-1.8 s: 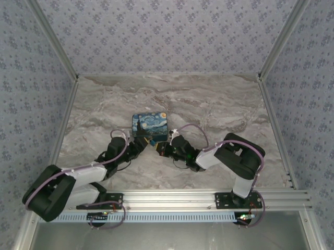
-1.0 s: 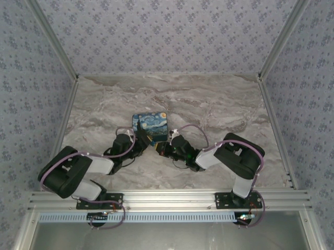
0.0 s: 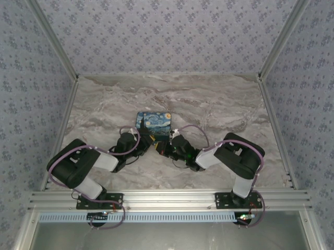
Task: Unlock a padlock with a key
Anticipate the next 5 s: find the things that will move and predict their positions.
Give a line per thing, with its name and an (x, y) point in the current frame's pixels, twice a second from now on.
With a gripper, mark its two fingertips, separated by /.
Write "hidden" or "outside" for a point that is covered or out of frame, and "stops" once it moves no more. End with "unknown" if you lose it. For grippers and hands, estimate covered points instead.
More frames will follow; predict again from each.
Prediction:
robot's right gripper: (155, 146)/(156, 146) (156, 146)/(161, 147) (160, 149)/(168, 145) (162, 154)/(172, 139) (163, 159)/(167, 142) (161, 150)/(164, 140) (157, 146)/(159, 140) (157, 142)/(158, 139) stops

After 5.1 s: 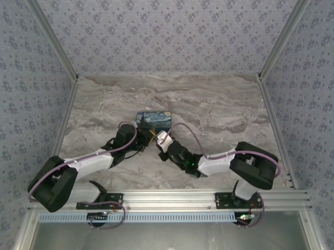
blue Starry Night tin box: (153, 125) (156, 127) (156, 127) (156, 127) (157, 128) (157, 128) (157, 128) (163, 127) stops
small blue padlock: (155, 135) (161, 137) (162, 138) (163, 139) (164, 141) (163, 142) (162, 143) (165, 143) stops
robot's left gripper: (154, 134)/(154, 133) (153, 137)/(155, 132) (142, 132)/(149, 124) (133, 133)/(142, 122) (137, 136)/(147, 125) (139, 138)/(148, 127) (141, 135)/(148, 127) (148, 134)/(153, 129) (151, 134)/(156, 130) stops
robot's right gripper: (158, 140)/(158, 140) (163, 140)/(163, 140) (166, 140)/(167, 140) (170, 141)/(170, 141) (169, 144)/(169, 144) (167, 145)/(168, 146) (170, 143)/(177, 143) (167, 141)/(177, 139) (166, 141)/(174, 140) (165, 140)/(171, 139) (165, 140)/(171, 139)

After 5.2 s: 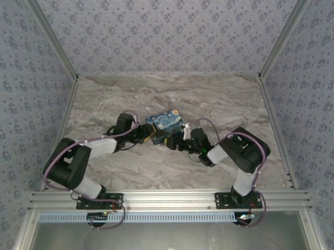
small blue padlock: (165, 142) (165, 142) (165, 143) (167, 143) (169, 143) (171, 142) (173, 141) (178, 141) (182, 146) (185, 152) (188, 157)
small silver key: (162, 145) (161, 145) (162, 146) (164, 147) (166, 147) (168, 146) (170, 144) (176, 145) (179, 150) (183, 156) (186, 162)
robot's left gripper: (151, 134)/(156, 130) (151, 134)/(155, 130) (151, 134)/(156, 130) (151, 134)/(155, 129) (152, 134)/(156, 130) (151, 134)/(156, 130) (151, 134)/(156, 129) (149, 136)/(156, 128) (141, 124)/(152, 116) (132, 107)/(146, 107) (127, 111)/(143, 113)
robot's right gripper: (165, 140)/(171, 139) (164, 139)/(169, 138) (167, 140)/(170, 139) (169, 140)/(169, 140) (171, 140)/(171, 140) (173, 138)/(173, 138) (176, 137)/(177, 137) (181, 138)/(181, 138) (192, 140)/(193, 140) (194, 147)/(194, 147) (191, 152)/(191, 152)

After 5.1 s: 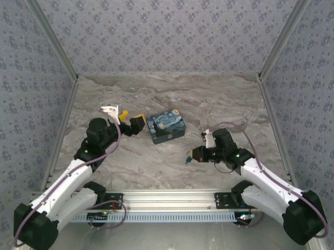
small blue padlock: (188, 158) (186, 160) (184, 162) (182, 162) stops
small silver key: (186, 164) (184, 166) (182, 168) (180, 168) stops
robot's left gripper: (127, 111)/(142, 113) (125, 110)/(140, 114) (125, 111)/(141, 114) (125, 111)/(141, 114) (125, 112)/(141, 115) (125, 112)/(141, 115) (125, 112)/(141, 115) (124, 112)/(140, 115) (122, 113)/(139, 115) (120, 113)/(137, 116) (118, 114)/(136, 116)
robot's right gripper: (191, 154)/(191, 154) (187, 156)/(187, 156) (185, 158)/(185, 158) (182, 158)/(182, 158) (181, 158)/(181, 158) (180, 157)/(180, 157) (179, 157)/(181, 157) (177, 155)/(183, 156) (178, 150)/(190, 149) (189, 139)/(202, 139) (211, 124)/(228, 125)

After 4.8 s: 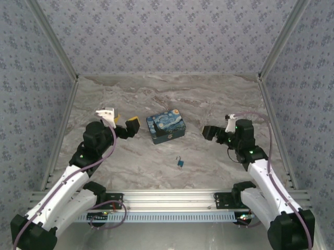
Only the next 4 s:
robot's left gripper: (119, 114)/(136, 116) (117, 114)/(134, 116) (116, 114)/(134, 116) (114, 115)/(132, 116) (110, 117)/(129, 116) (92, 122)/(113, 121) (86, 128)/(106, 125) (97, 123)/(116, 124) (100, 122)/(118, 123)
robot's right gripper: (204, 128)/(219, 129) (225, 124)/(244, 127) (228, 124)/(246, 128) (226, 122)/(244, 123) (224, 117)/(242, 118) stops

